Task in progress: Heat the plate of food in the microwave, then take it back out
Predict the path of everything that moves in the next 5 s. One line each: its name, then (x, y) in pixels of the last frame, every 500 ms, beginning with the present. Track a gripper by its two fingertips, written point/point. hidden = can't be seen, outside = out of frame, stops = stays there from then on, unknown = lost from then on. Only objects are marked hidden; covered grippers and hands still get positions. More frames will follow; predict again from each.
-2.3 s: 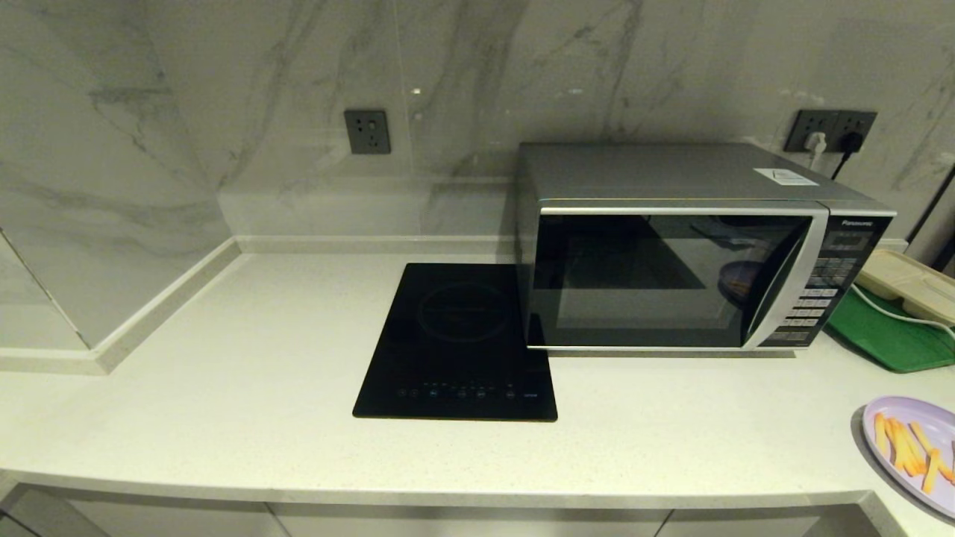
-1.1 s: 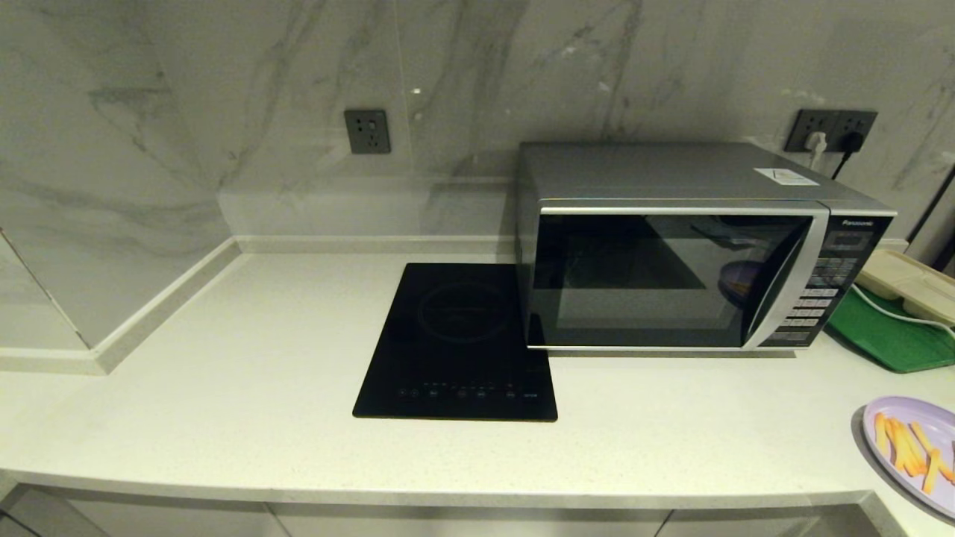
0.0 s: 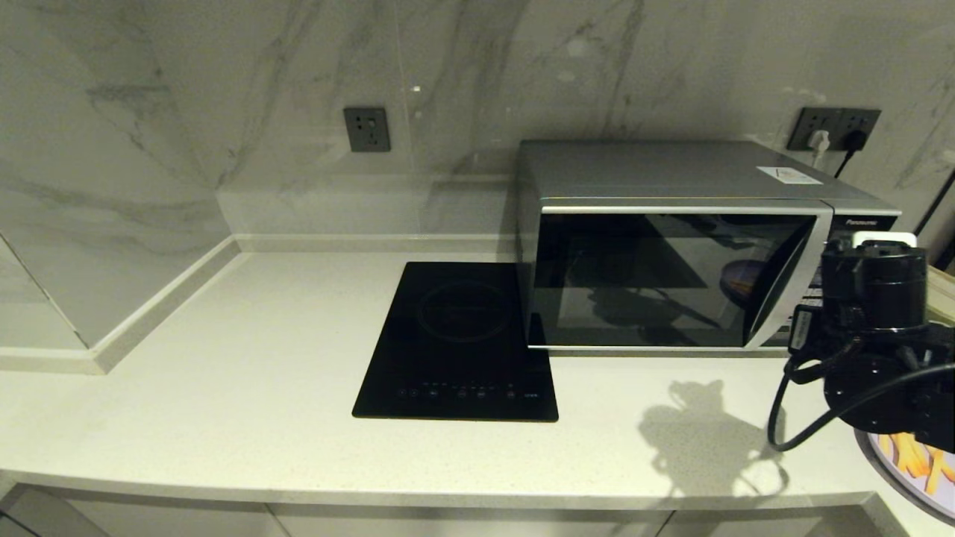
robot's right gripper: (791, 303)/(877, 315) (745, 293)/(824, 308) (758, 292)/(834, 307) (755, 282)/(830, 298) (773, 278)/(850, 296) (785, 285)/(864, 310) (782, 293)/(865, 322) (719, 295)/(777, 307) (820, 199)/(823, 199) (803, 171)/(805, 171) (778, 179)/(780, 180)

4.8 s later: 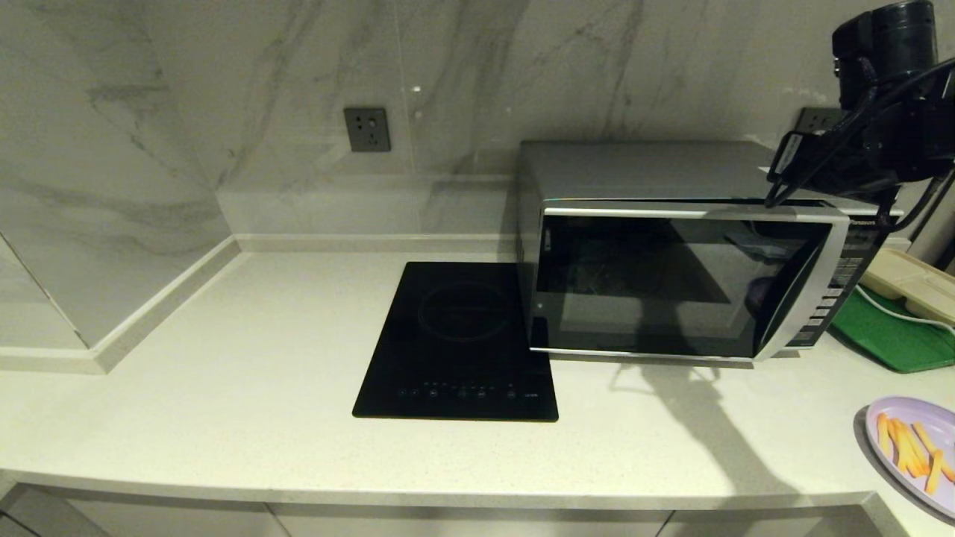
microwave door: (682, 286) (682, 286) (682, 286) (688, 291) (691, 294) (691, 294) (694, 298) (701, 311) (699, 334) (686, 366) (638, 388)
robot's right gripper: (785, 173)/(787, 173) (768, 190)/(770, 191) (761, 196)/(763, 197) (779, 198)/(781, 199) (856, 167)/(858, 169) (798, 188)/(800, 189) (789, 211)/(790, 212) (802, 228)/(804, 229) (857, 274)/(859, 275) (873, 317)/(876, 318) (874, 321)/(876, 322)

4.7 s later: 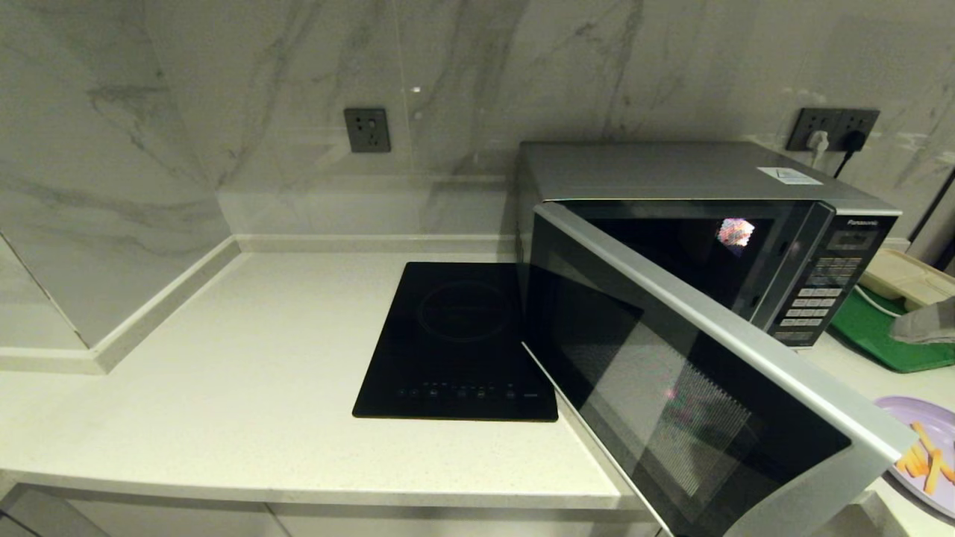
microwave door: (675, 379) (620, 393) (594, 395) (570, 397) stops
purple plate of fries: (931, 455) (931, 455) (931, 455) (931, 455) (931, 455) (931, 455) (931, 455) (931, 455) (931, 455) (932, 456) (953, 470)
robot's right gripper: (874, 322)/(876, 323) (892, 319)/(894, 319) (911, 353)/(914, 354) (930, 353)/(933, 354) outside outside outside outside outside outside outside

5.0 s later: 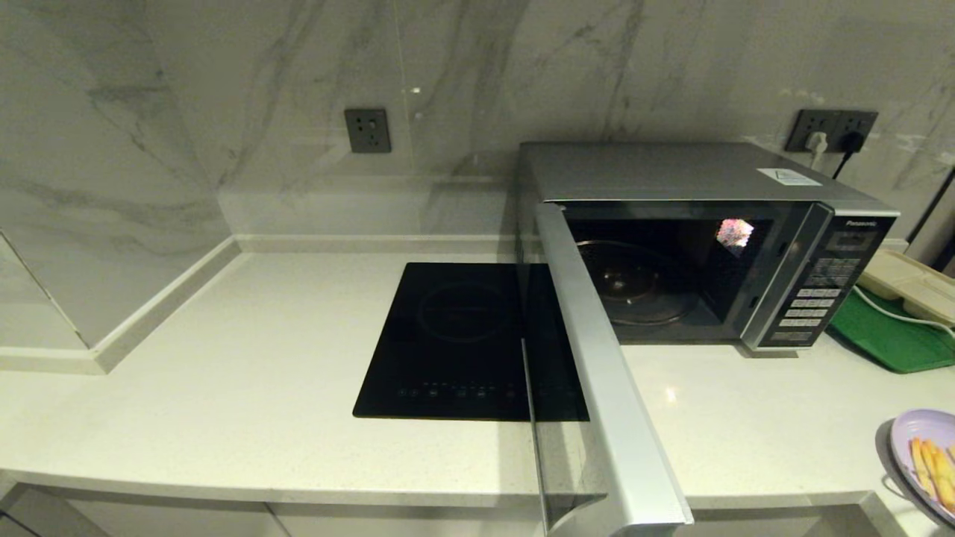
purple plate of fries: (953, 470) (953, 470) (934, 472) (907, 462) (865, 433) (807, 402) (740, 365) (680, 337) (654, 316) (642, 309) (636, 302)
robot's right gripper: outside outside outside outside (932, 479)/(934, 481) (872, 439)/(874, 441) (795, 398)/(796, 400) (728, 370)/(729, 372) (692, 346)/(693, 348) (679, 338)/(680, 340) (667, 337)/(668, 339)

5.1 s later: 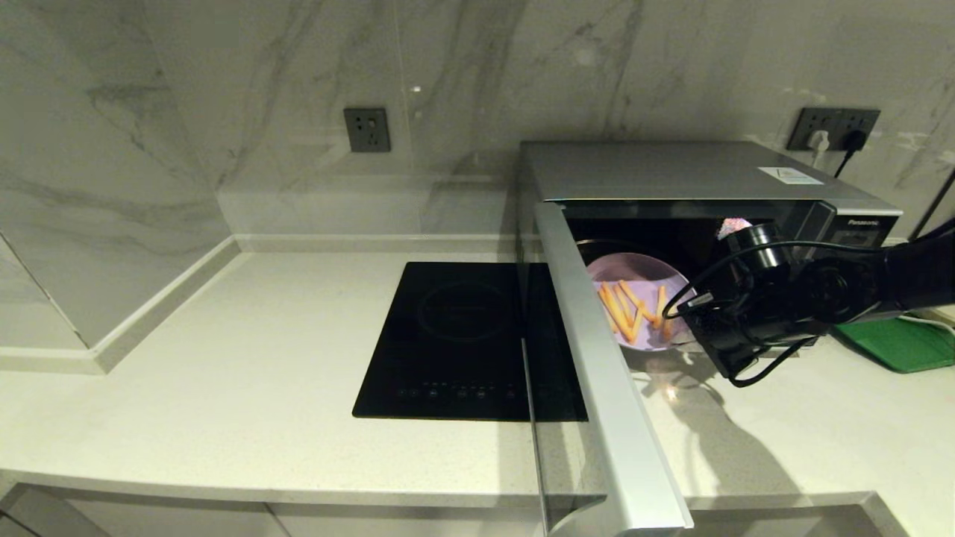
purple plate of fries: (636, 301) (634, 293) (632, 286) stops
robot's right gripper: (667, 337)/(668, 338) (667, 329)/(668, 330) (666, 315)/(667, 317) (661, 313)/(662, 314) (658, 307)/(659, 309) (656, 307)/(657, 309) (656, 305)/(656, 306) (656, 302)/(657, 304) (655, 305)/(656, 306) (654, 300)/(660, 309) (650, 281)/(671, 315)

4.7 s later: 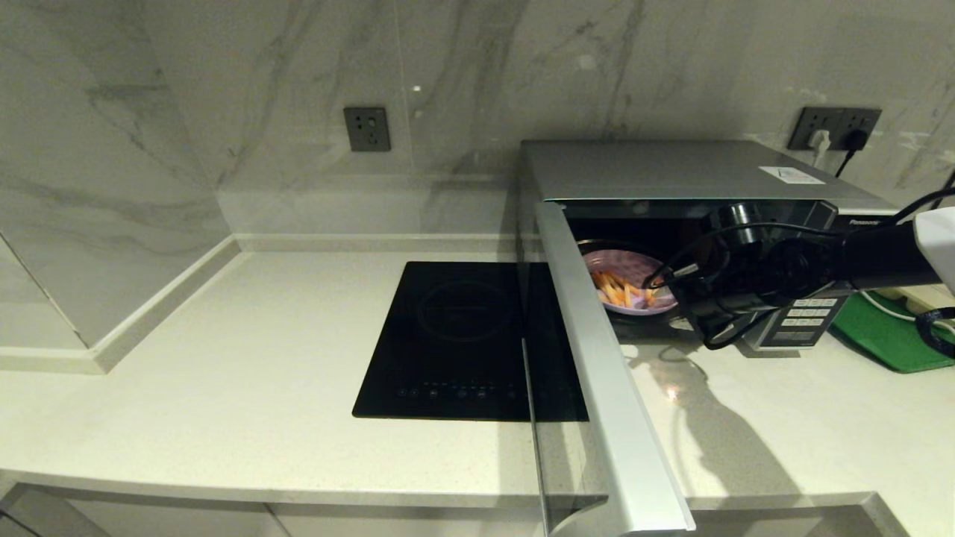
microwave door: (577, 397) (577, 397) (577, 397) (577, 397) (577, 397) (577, 397) (577, 397) (577, 397) (577, 397) (596, 395) (648, 386)
robot's right gripper: (651, 291)/(665, 315) (653, 274)/(677, 315) (670, 305)/(690, 334) (704, 347)/(705, 348) (824, 305)/(826, 306) (751, 247)/(753, 247) (644, 316)/(646, 315) (547, 392)/(550, 390) (514, 411)/(517, 410) (547, 377)/(550, 376) (593, 368)/(596, 368)

